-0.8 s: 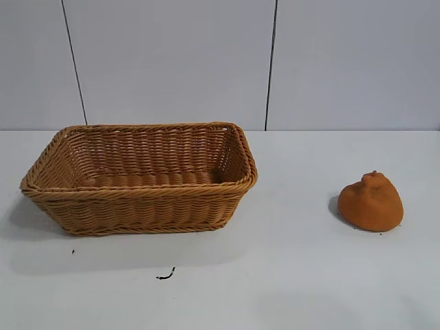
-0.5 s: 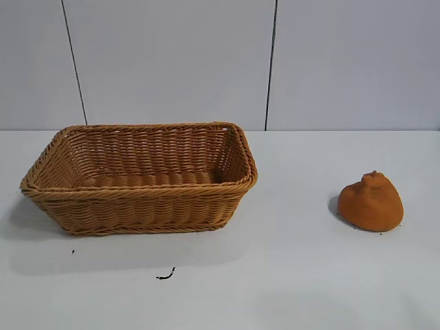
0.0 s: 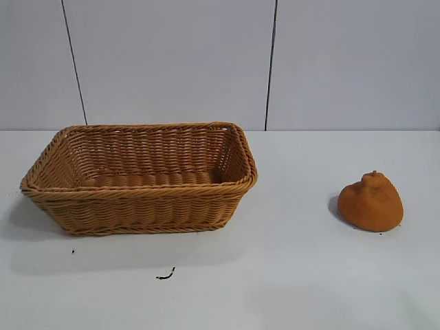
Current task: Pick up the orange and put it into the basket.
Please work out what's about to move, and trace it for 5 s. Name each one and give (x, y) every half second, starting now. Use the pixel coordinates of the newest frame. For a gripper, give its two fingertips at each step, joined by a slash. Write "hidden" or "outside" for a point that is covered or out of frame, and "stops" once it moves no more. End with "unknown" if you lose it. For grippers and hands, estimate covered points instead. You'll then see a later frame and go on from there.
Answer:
orange with knobby top: (371, 203) (371, 203) (371, 203) (371, 203) (372, 196) (368, 137) (307, 81) (201, 67) (150, 134) (150, 182) (151, 184)
black robot gripper: outside outside outside (352, 178)/(423, 185) (355, 196)/(397, 196) (360, 144)/(378, 138) (298, 90)/(315, 84) (194, 78)/(210, 72) (145, 144)/(160, 139) (122, 165)/(173, 155) (197, 132)/(255, 126)

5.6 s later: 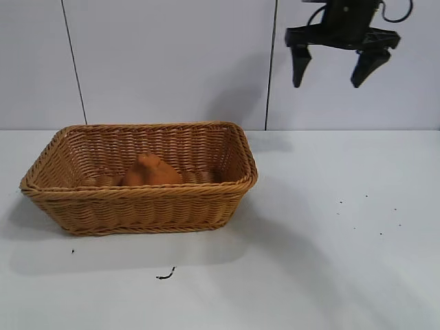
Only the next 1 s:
black robot gripper: (297, 87)/(356, 87) (329, 90)/(391, 94) (407, 116)/(439, 120)

